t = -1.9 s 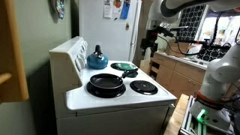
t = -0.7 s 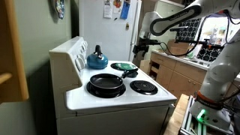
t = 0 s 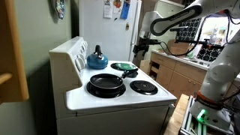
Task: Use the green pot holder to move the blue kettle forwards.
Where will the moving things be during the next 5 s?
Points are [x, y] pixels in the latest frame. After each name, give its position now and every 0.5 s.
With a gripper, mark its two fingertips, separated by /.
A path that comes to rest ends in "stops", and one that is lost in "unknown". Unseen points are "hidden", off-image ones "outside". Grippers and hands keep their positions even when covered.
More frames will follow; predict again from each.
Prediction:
gripper: [143, 56]/[135, 57] [139, 55]/[132, 56] [134, 60]/[128, 61] [129, 64]/[123, 65] [127, 66]/[121, 67] [124, 66]/[122, 66] [125, 65]/[123, 66] [128, 64]/[123, 65] [128, 65]/[122, 67] [126, 66]/[123, 66] [126, 66]/[125, 66]

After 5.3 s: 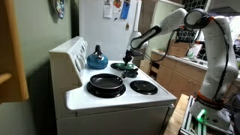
green pot holder: [126, 66] [125, 66] [125, 66] [125, 66] [125, 66] [124, 66] [123, 65] [122, 62] [123, 56] [122, 48] [119, 44]
gripper: [126, 65]/[126, 65] [128, 63]/[126, 63] [135, 64]/[129, 64] [137, 66]/[131, 65] [135, 67]/[131, 66] [132, 67]/[132, 67] [132, 66]/[132, 65] [131, 59]/[131, 59] [130, 50]/[130, 50] [128, 42]/[127, 42] [126, 39]/[126, 39]

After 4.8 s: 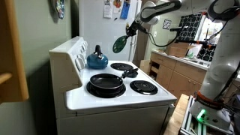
green pot holder: [120, 44] [119, 43] [113, 34] [107, 30] [104, 37] [104, 40] [103, 43] [101, 44] [98, 44] [97, 45] [96, 45]
gripper: [126, 39]/[126, 38] [125, 37]/[125, 37] [120, 25]/[120, 25] [115, 24]/[115, 23] [112, 31]/[112, 30] [113, 36]/[113, 35] [114, 41]/[114, 40] [112, 43]/[112, 43] [108, 42]/[108, 42] [108, 47]/[108, 47] [107, 45]/[107, 44]

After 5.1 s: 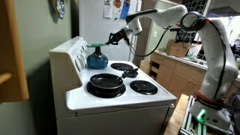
gripper: [107, 45]/[107, 44] [108, 46]/[105, 42] [112, 46]/[106, 40] [114, 44]/[108, 38] [112, 42]/[106, 35] [116, 41]/[108, 37] [114, 41]/[106, 37] [107, 41]/[100, 39] [106, 45]/[99, 43] [105, 45]/[98, 44] [104, 43]/[97, 41]

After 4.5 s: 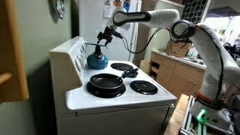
green pot holder: [96, 45] [95, 45] [94, 45] [94, 45] [93, 46] [94, 48] [95, 49] [96, 49] [97, 47] [100, 45] [103, 44]
blue kettle: [97, 59] [97, 59] [97, 59] [97, 59] [97, 60] [98, 60] [99, 60] [99, 59] [100, 58] [102, 56] [106, 53]
gripper: [105, 45]/[98, 44] [104, 43]/[97, 41] [103, 45]/[97, 44] [102, 46]/[95, 45] [100, 48]/[94, 47] [98, 49]/[96, 49] [97, 51]/[97, 51] [98, 51]/[98, 51] [99, 49]/[99, 49] [102, 48]/[102, 48] [105, 46]/[105, 46]

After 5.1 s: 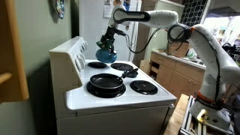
green pot holder: [104, 44] [109, 46] [114, 48] [118, 49] [119, 51] [120, 52] [120, 51] [120, 52] [119, 54] [113, 58] [113, 58]
blue kettle: [106, 53] [111, 56] [116, 58] [119, 59] [121, 60] stops
gripper: [106, 46]/[106, 46] [111, 49]/[111, 49] [116, 51]/[116, 51] [120, 51]/[120, 51] [120, 53]/[120, 53] [122, 54]/[122, 54] [124, 52]/[121, 52] [127, 49]/[120, 48] [128, 47]/[121, 47] [129, 47]/[121, 46] [128, 42]/[120, 42]

